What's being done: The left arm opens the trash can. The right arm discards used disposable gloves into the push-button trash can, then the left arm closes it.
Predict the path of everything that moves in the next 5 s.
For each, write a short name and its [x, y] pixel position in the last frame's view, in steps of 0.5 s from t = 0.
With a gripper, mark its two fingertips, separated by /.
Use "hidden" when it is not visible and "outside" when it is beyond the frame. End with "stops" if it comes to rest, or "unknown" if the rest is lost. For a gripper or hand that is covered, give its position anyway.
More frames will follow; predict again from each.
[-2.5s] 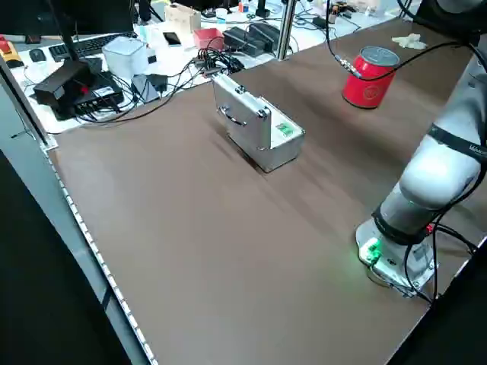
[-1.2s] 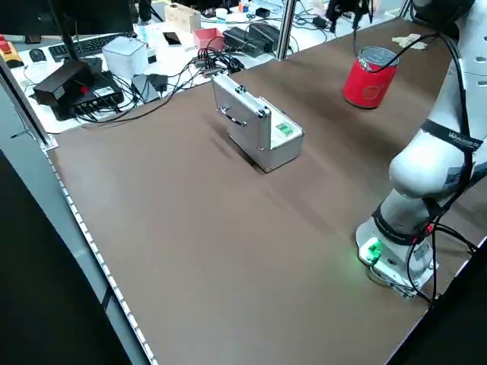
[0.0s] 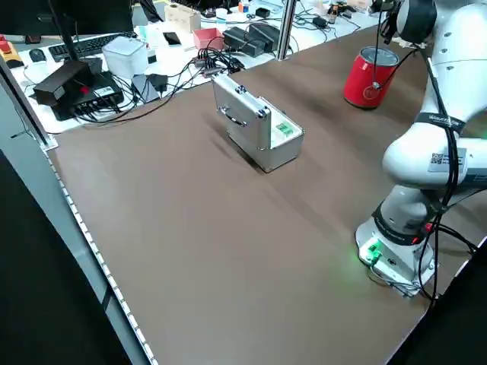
white disposable glove: [409, 42] [409, 42] [409, 42] [409, 42] [409, 42] [409, 42] [410, 41] [415, 32] [419, 25] [413, 23] [408, 21]
right gripper: outside outside outside outside outside outside outside outside [418, 19]/[422, 21] [412, 16]/[416, 18] [406, 13]/[410, 15]

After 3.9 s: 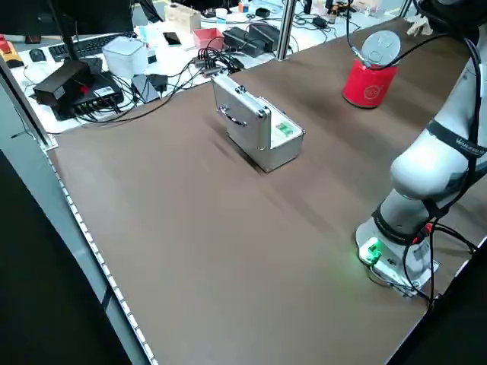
white disposable glove: [419, 25] [414, 23] [409, 21] [403, 20] [392, 32] [387, 44] hidden hidden hidden hidden hidden
right gripper: [419, 20]/[423, 21] [413, 17]/[417, 18] [407, 14]/[411, 15] [400, 11]/[404, 13] [390, 22]/[394, 23] [384, 35]/[388, 36] [380, 43]/[385, 45] [376, 46]/[384, 49] [379, 41]/[387, 44] [382, 36]/[390, 39] outside

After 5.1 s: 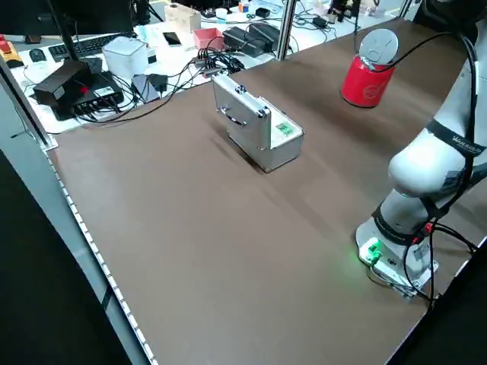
left gripper: [337, 20]/[341, 21] [356, 27]/[360, 29] [375, 34]/[378, 36] [383, 42]/[387, 43] [384, 49]/[388, 51] [383, 44]/[387, 46] [381, 36]/[385, 37] outside outside outside outside

